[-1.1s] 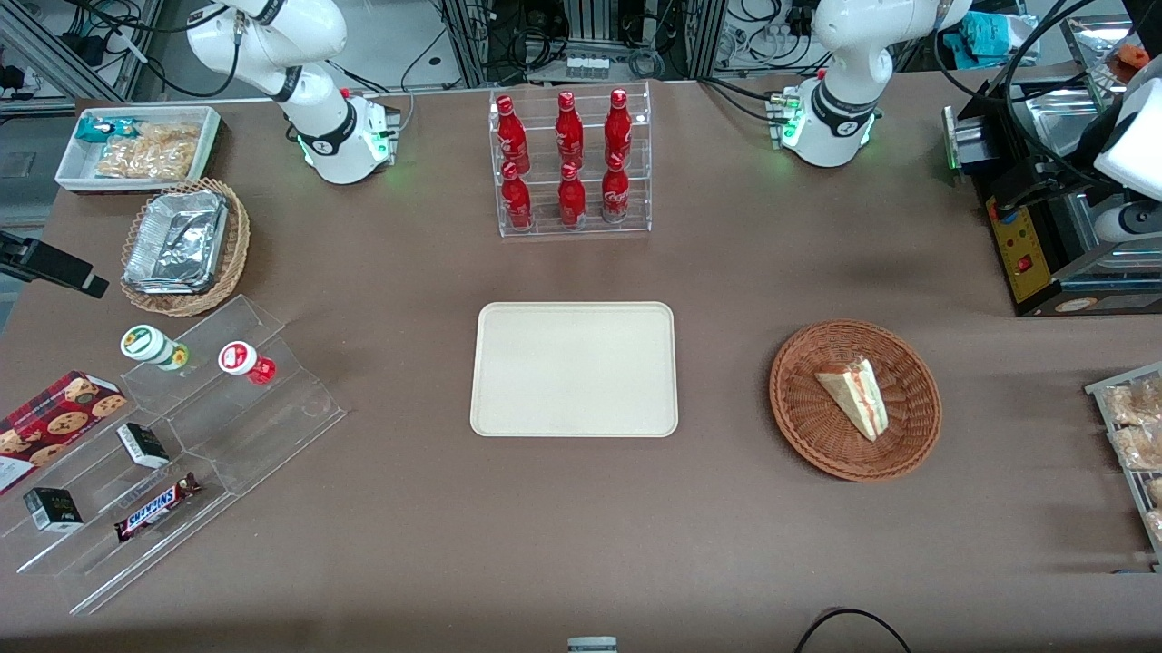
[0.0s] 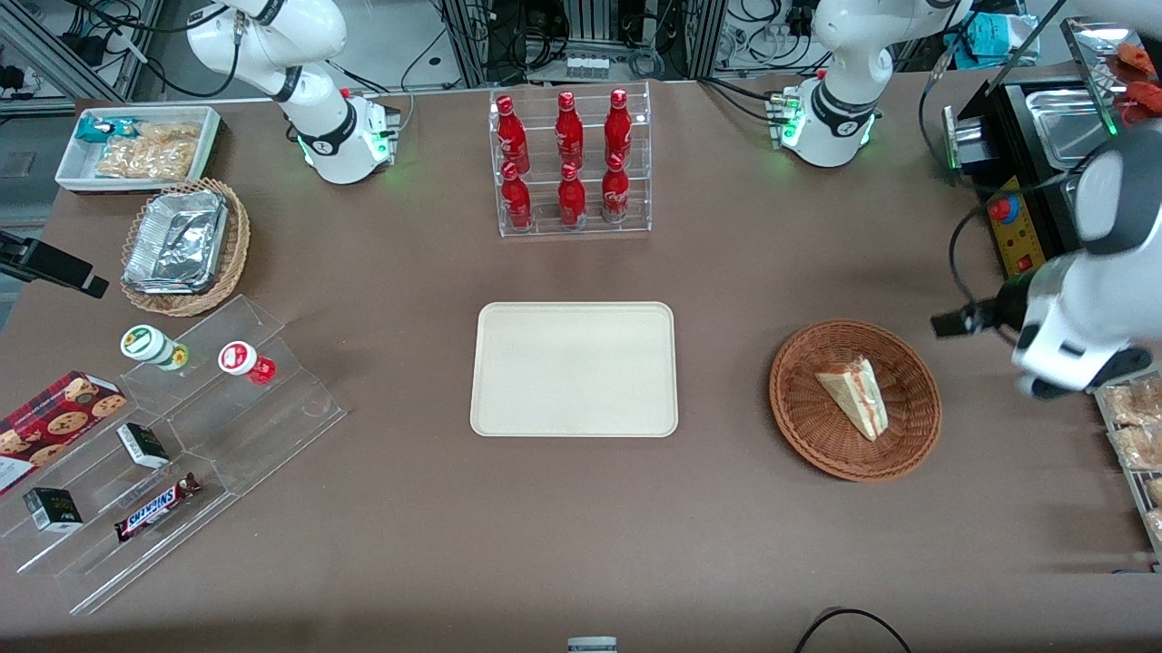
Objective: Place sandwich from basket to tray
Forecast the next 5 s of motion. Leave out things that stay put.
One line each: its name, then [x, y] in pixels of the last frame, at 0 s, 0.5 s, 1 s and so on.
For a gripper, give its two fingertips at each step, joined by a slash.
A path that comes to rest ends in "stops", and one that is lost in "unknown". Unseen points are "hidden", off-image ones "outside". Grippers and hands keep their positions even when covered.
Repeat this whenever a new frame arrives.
triangular sandwich: [855, 395] [855, 395] [855, 395] [855, 395] [855, 396] [854, 399] [853, 403] [777, 394] hidden [583, 339] hidden
gripper: [938, 322]/[1000, 301] [895, 402]/[941, 372] [866, 401]/[908, 373] [860, 406]/[900, 378] [845, 407]/[885, 380] [837, 402]/[865, 384] [848, 400]/[856, 395] [779, 391]/[789, 387] [633, 341]/[643, 340] [585, 328]/[595, 328] [574, 332]/[594, 332]

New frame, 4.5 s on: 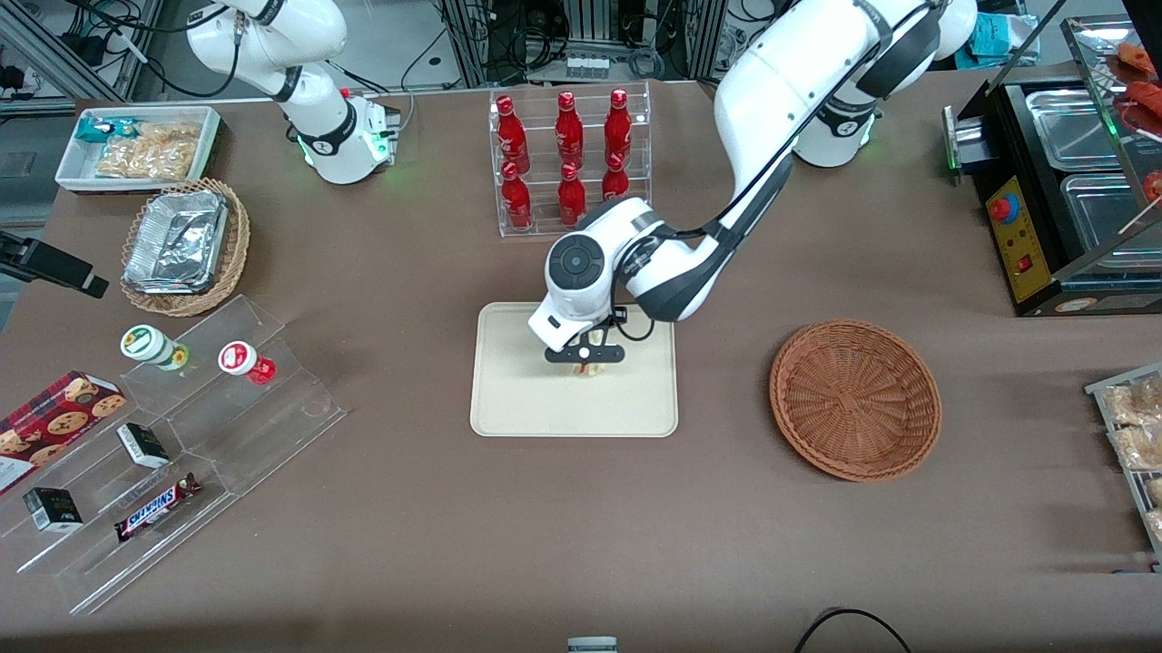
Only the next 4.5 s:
gripper: [584, 328]/[595, 328] [573, 332]/[595, 332] [571, 354]/[619, 350] [692, 400]/[748, 380] [894, 341]/[965, 326] [1008, 281]/[1089, 273] [975, 244]/[1056, 239] [979, 224]/[1062, 218] stops

